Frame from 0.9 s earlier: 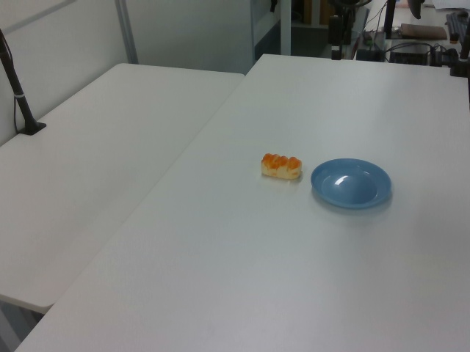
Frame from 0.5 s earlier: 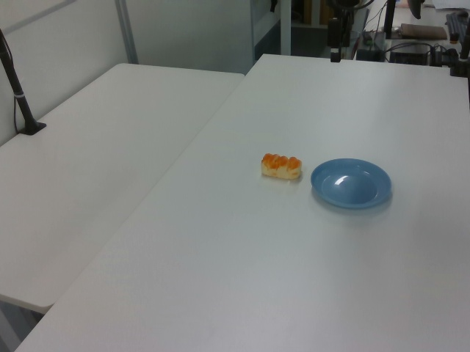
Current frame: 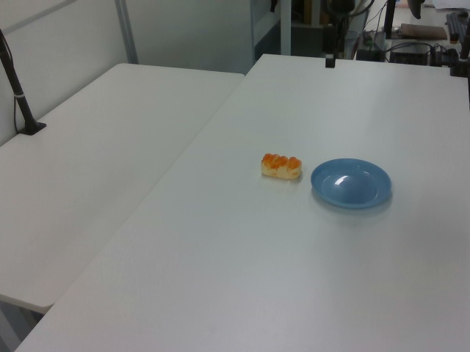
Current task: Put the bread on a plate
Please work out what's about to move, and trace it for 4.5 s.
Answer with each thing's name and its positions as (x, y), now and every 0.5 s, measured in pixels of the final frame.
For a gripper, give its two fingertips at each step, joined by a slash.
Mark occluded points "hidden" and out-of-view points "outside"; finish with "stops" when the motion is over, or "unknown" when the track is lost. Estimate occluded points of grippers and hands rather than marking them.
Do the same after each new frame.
orange-topped bread roll: (281, 166) (281, 166) (281, 166) (281, 166) (281, 157) (321, 148) (348, 170) (350, 177) stops
gripper: (341, 52)/(332, 67) (305, 105)/(297, 122) (287, 143)/(278, 160) (280, 158)/(273, 172) (279, 152)/(273, 161) (315, 142)/(310, 151) (344, 165)/(341, 175) (347, 171)/(343, 182) (345, 145)/(337, 164) (342, 92)/(331, 109)

